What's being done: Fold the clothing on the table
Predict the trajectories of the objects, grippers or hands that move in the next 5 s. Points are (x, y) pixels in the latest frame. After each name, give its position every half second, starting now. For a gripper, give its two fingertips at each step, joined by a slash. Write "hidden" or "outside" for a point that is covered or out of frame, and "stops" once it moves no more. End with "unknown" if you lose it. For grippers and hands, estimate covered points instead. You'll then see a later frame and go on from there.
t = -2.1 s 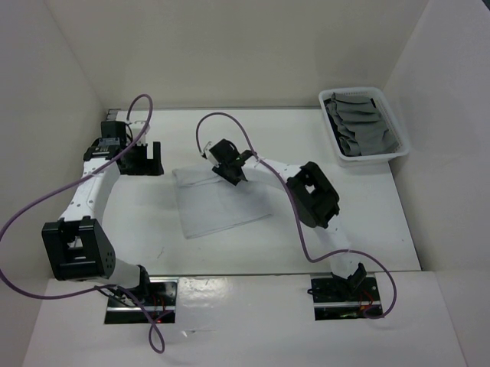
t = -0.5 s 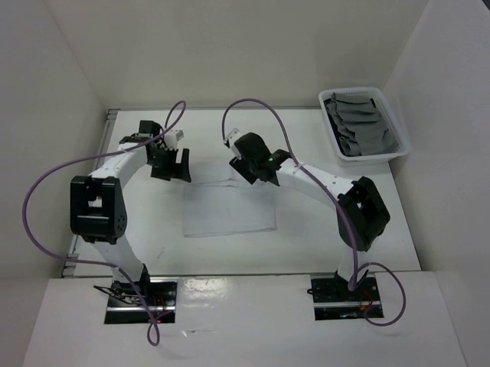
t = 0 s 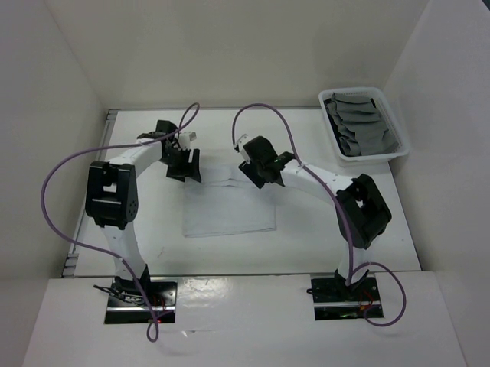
white cloth garment: (229, 201) (229, 201) (229, 201) (229, 201) (229, 201) (230, 202) (231, 196) (233, 187) (242, 174) (246, 167) (247, 165)
robot's left gripper: (185, 181)/(200, 181) (188, 181)/(200, 181) (191, 181)/(199, 182) (192, 182)/(197, 183) (194, 183)/(196, 183) (195, 184)/(196, 184) (198, 166)/(199, 166) (197, 161)/(200, 161) (191, 143)/(197, 141) (193, 160)/(202, 158) (187, 157)/(199, 156)
robot's right gripper: (260, 179)/(271, 167) (260, 179)/(271, 168) (259, 184)/(269, 174) (259, 190)/(268, 180) (256, 186)/(264, 177) (260, 181)/(261, 180) (256, 163)/(256, 163) (262, 144)/(262, 144) (277, 134)/(277, 134) (271, 129)/(282, 127) (272, 129)/(290, 125)

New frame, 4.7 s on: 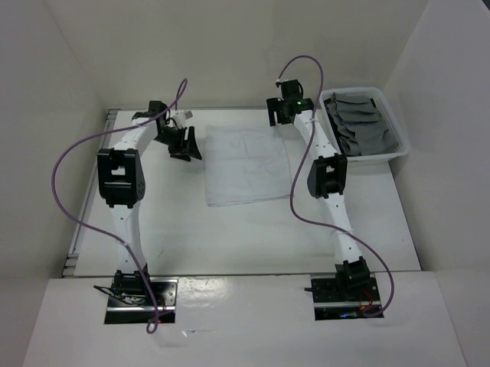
robot's left gripper: (191, 160)/(201, 158) (190, 172)/(202, 171) (194, 185)/(204, 184) (203, 192)/(209, 191) (205, 197)/(210, 197) (214, 205)/(214, 205) (214, 206)/(214, 206) (210, 205)/(210, 205) (207, 205)/(207, 205) (205, 204)/(205, 204) (203, 199)/(203, 199)
robot's right gripper: (272, 124)/(289, 120) (271, 145)/(288, 140) (277, 168)/(295, 161) (278, 171)/(294, 165) (279, 174)/(295, 167) (280, 175)/(296, 168) (284, 187)/(299, 180) (286, 189)/(299, 184) (284, 198)/(296, 192) (287, 197)/(287, 197) (285, 199)/(285, 199)

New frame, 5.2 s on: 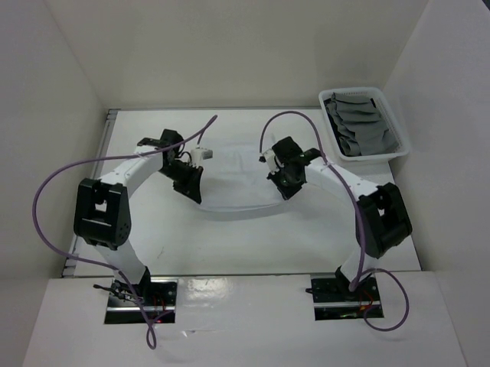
white cloth garment: (240, 177) (238, 184) (236, 174) (237, 168) (236, 167) (234, 166) (234, 166) (234, 166) (236, 167) stops
robot's left gripper: (200, 202)/(200, 202) (197, 201)/(197, 201) (194, 170)/(194, 170) (197, 157)/(197, 157) (192, 146)/(195, 146) (181, 140)/(189, 139) (182, 157)/(191, 157) (183, 160)/(191, 160) (183, 160)/(191, 160) (183, 165)/(192, 164) (167, 151)/(176, 151)
robot's right gripper: (285, 198)/(285, 198) (286, 207)/(286, 207) (278, 171)/(278, 171) (274, 154)/(274, 154) (278, 139)/(281, 138) (280, 143)/(290, 139) (263, 157)/(272, 151) (267, 162)/(275, 157) (274, 166)/(274, 166) (278, 174)/(284, 170) (248, 158)/(259, 148)

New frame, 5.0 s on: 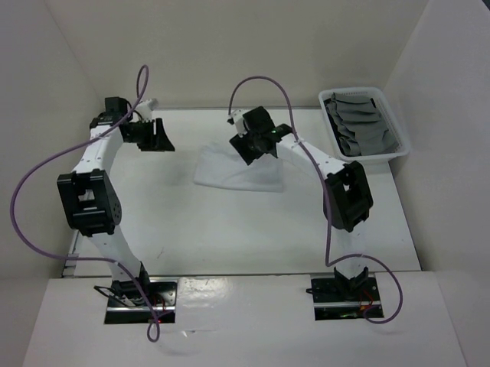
robot's left gripper: (166, 150)/(176, 149) (166, 154)/(176, 154) (167, 158)/(176, 157) (186, 170)/(192, 170) (198, 176)/(203, 176) (188, 167)/(203, 169) (197, 171)/(211, 174) (198, 183)/(198, 183) (201, 192)/(201, 192) stops
robot's right gripper: (245, 159)/(256, 149) (233, 171)/(242, 161) (243, 146)/(253, 138) (263, 164)/(275, 157) (267, 176)/(280, 168) (270, 186)/(283, 179) (273, 191)/(286, 184) (274, 190)/(287, 182) (275, 182)/(283, 177) (279, 173)/(279, 173) (271, 166)/(271, 166)

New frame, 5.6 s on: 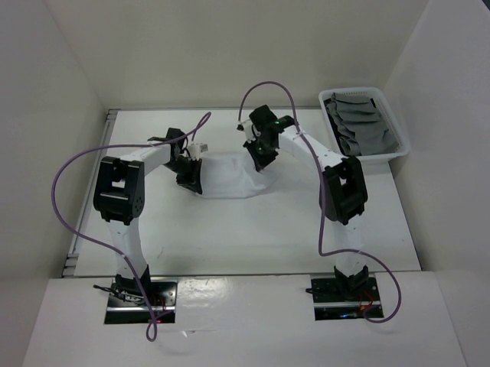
white cloth garment: (234, 176) (243, 177) (243, 177) (243, 177) (243, 177) (243, 177) (243, 177) (241, 177) (230, 178) (224, 178) (217, 175)
robot's left gripper: (202, 193)/(202, 193) (202, 192)/(202, 192) (202, 194)/(202, 194) (195, 191)/(210, 192) (194, 191)/(210, 192) (194, 191)/(210, 192) (194, 192)/(210, 193) (195, 192)/(209, 193) (194, 192)/(208, 194) (194, 192)/(208, 194) (161, 171)/(177, 170)
robot's right gripper: (258, 170)/(258, 170) (282, 177)/(284, 176) (283, 177)/(300, 170) (289, 182)/(304, 180) (284, 190)/(298, 190) (275, 190)/(286, 190) (281, 189)/(281, 189) (279, 177)/(279, 177) (261, 169)/(261, 169) (236, 174)/(236, 174) (226, 168)/(226, 168)

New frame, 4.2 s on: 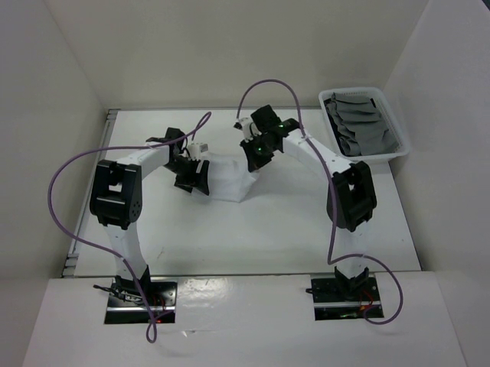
white cloth garment: (226, 178) (223, 177) (213, 176) (207, 179) (210, 179) (213, 179) (226, 185) (233, 188) (232, 192) stops
robot's left gripper: (194, 192)/(208, 194) (191, 190)/(205, 191) (149, 167)/(166, 166) (156, 182)/(166, 180) (169, 174)/(176, 173) (179, 177)/(180, 176) (205, 186)/(205, 186) (209, 190)/(209, 190) stops
robot's right gripper: (250, 170)/(250, 170) (234, 174)/(234, 174) (217, 171)/(217, 171) (208, 179)/(208, 179) (222, 186)/(222, 186) (222, 183)/(222, 183) (227, 182)/(227, 182) (226, 178)/(226, 178) (232, 193)/(232, 193) (216, 194)/(218, 191) (213, 195)/(222, 183)

